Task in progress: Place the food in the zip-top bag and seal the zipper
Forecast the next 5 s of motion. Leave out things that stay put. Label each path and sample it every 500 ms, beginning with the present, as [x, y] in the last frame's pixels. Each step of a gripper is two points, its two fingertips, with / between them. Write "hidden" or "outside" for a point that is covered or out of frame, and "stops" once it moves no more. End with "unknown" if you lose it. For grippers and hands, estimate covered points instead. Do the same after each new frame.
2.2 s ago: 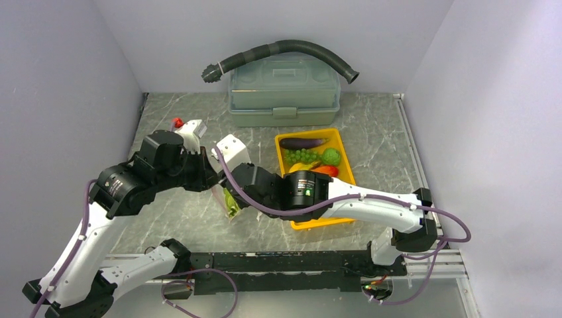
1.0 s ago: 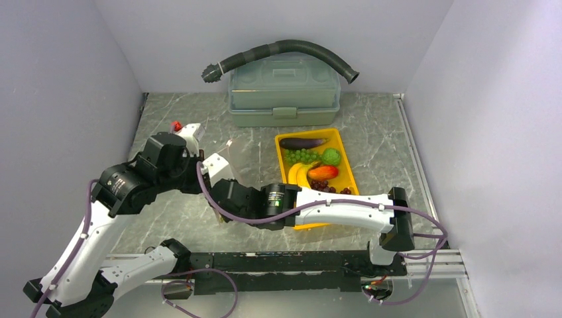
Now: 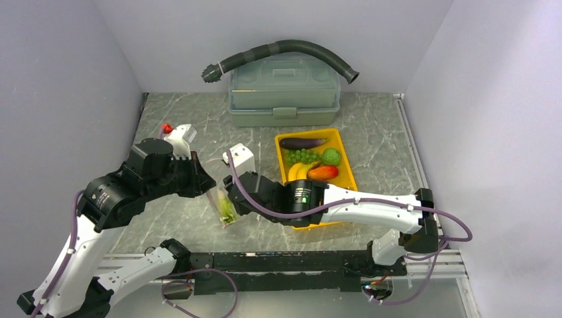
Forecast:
clear zip-top bag: [221, 193] [228, 183] [225, 176] [220, 170] [218, 164] [223, 168] stops
leafy celery stalk: [225, 207] [229, 204] [224, 196] [216, 188] [213, 180] [218, 181] [224, 181] stops
red-orange mango: [323, 173] [323, 173] hidden hidden hidden [323, 173] [323, 173] [325, 173] [326, 172] [316, 167] [280, 170]
robot's left gripper: [216, 182]/[216, 182] [218, 179]/[218, 179] [210, 165]/[210, 165] [198, 154]/[198, 154] [205, 160]/[205, 160] [212, 160]/[212, 160] [216, 161]/[216, 161] stops
robot's right gripper: [229, 195]/[235, 191] [239, 182]/[248, 176] [293, 166]/[308, 161] [304, 168]/[323, 164] [304, 168]/[324, 165] [312, 166]/[335, 166] [318, 166]/[339, 172] [319, 170]/[336, 179] [322, 170]/[333, 176] [318, 157]/[330, 162] [268, 165]/[281, 159]

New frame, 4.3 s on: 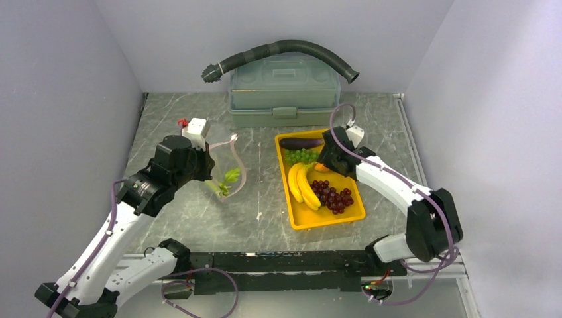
red-orange mango: [328, 166] [291, 169] [255, 172] [237, 183] [227, 176] [226, 173] [228, 168] [228, 171] [228, 171] [229, 176] [229, 178]
robot's right gripper: [323, 159]/[335, 165] [284, 159]/[297, 158] [250, 180]/[260, 169] [234, 193]/[242, 180] [222, 184]/[231, 172] [224, 183]/[233, 171] [226, 177]/[236, 165] [221, 177]/[240, 156] [223, 174]/[245, 156] [250, 155]/[277, 141] [297, 154]/[324, 154]

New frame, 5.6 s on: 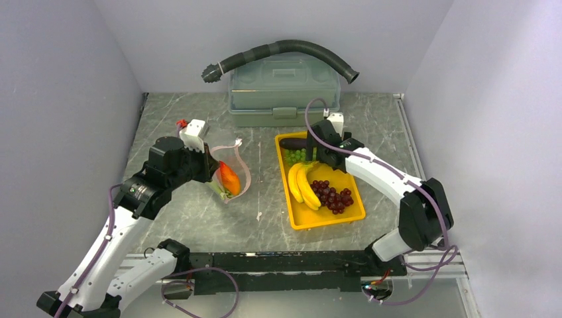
red-orange mango: [229, 178] [228, 179] [228, 180] [228, 180] [228, 180] [228, 180] [228, 180] [227, 180] [226, 182] [220, 180] [218, 178]
round green fruit: hidden [330, 156] [330, 156] [329, 155] [331, 148] [311, 149] [274, 163] [239, 174] [229, 170] [225, 162] [213, 181]
robot's right gripper: [314, 154]/[339, 156] [321, 150]/[344, 152] [320, 151]/[340, 153] [324, 152]/[338, 153] [327, 145]/[341, 147] [310, 145]/[325, 146] [273, 165]/[286, 160] [239, 176]/[251, 168] [228, 170]/[241, 164] [224, 161]/[239, 156] [219, 164]/[242, 155]

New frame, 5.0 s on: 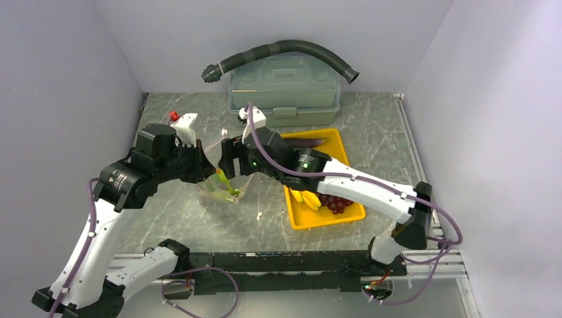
clear zip-top bag: [223, 172] [223, 173] [221, 174] [217, 176] [213, 180] [212, 188] [215, 188] [219, 185] [218, 186] stops
leafy celery stalk: [225, 188] [224, 189] [222, 189] [219, 191] [217, 193] [215, 202] [217, 203] [219, 203] [218, 204] stops
red-orange mango: [218, 177] [218, 178] [217, 179] [213, 179] [210, 182] [203, 194] stops
round green fruit: [212, 183] [211, 183] [209, 183] [204, 183] [199, 185] [194, 192] [196, 188] [201, 181] [201, 181] [201, 180] hidden
robot's left gripper: [215, 170]/[215, 170] [214, 169]/[214, 169] [213, 166]/[213, 166] [204, 166]/[204, 166] [193, 173]/[193, 173] [203, 172]/[203, 172] [212, 171]/[212, 171] [217, 169]/[217, 169] [217, 171]/[217, 171] [218, 175]/[218, 175] [217, 178]/[217, 178]
robot's right gripper: [220, 164]/[243, 155] [237, 163]/[260, 155] [244, 172]/[255, 168] [236, 159]/[236, 159] [243, 156]/[243, 156] [246, 171]/[246, 171] [257, 168]/[272, 166] [285, 159]/[307, 155] [312, 168]/[339, 166] [317, 172]/[344, 173] [319, 189]/[344, 188]

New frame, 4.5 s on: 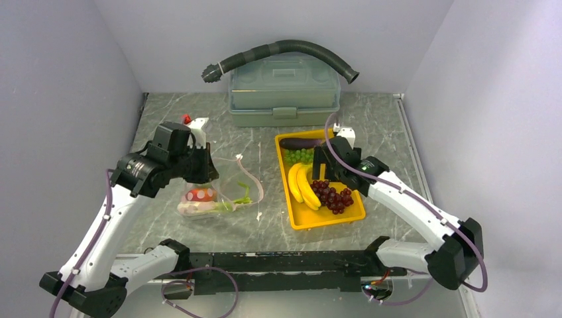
leafy celery stalk: [216, 206] [215, 206] [215, 206] [215, 206] [215, 206] [215, 206] [215, 206] [215, 206] [215, 207] [211, 207] [203, 206]
dark red grape bunch: [332, 196] [332, 196] [334, 196] [335, 192] [331, 179] [310, 168] [274, 167] [247, 169] [238, 171] [237, 178] [235, 183]
robot's right gripper: [317, 171]/[344, 172] [319, 188]/[344, 188] [320, 191]/[338, 191] [332, 186]/[334, 186] [336, 168]/[338, 168] [310, 157]/[312, 157] [274, 156]/[276, 155] [243, 160]/[245, 158] [234, 159]/[236, 158] [236, 169]/[238, 168] [230, 176]/[232, 175]

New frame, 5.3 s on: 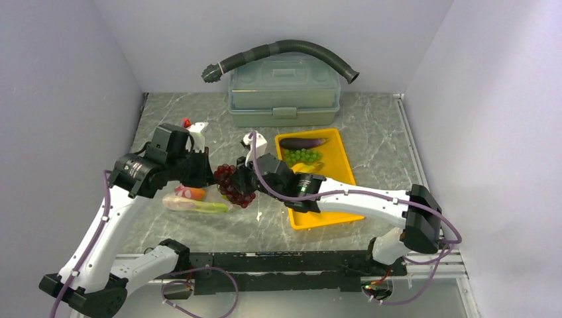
clear zip-top bag: [205, 192] [205, 191] [204, 190] [202, 185] [200, 179] [205, 183] [210, 189] [213, 194] stops
red-orange mango: [190, 192] hidden hidden hidden hidden [197, 184] stops
dark red grape bunch: [234, 185] [230, 192] [225, 198] [220, 196] hidden [228, 184] [229, 189] [229, 197] stops
robot's right gripper: [230, 178]/[232, 177] [230, 192]/[232, 191] [230, 196]/[232, 195] [222, 195]/[224, 193] [222, 181]/[224, 180] [219, 172]/[229, 169] [220, 167]/[242, 159] [240, 181]/[257, 174] [249, 195]/[261, 191] [251, 196]/[257, 194] [253, 193]/[254, 193]

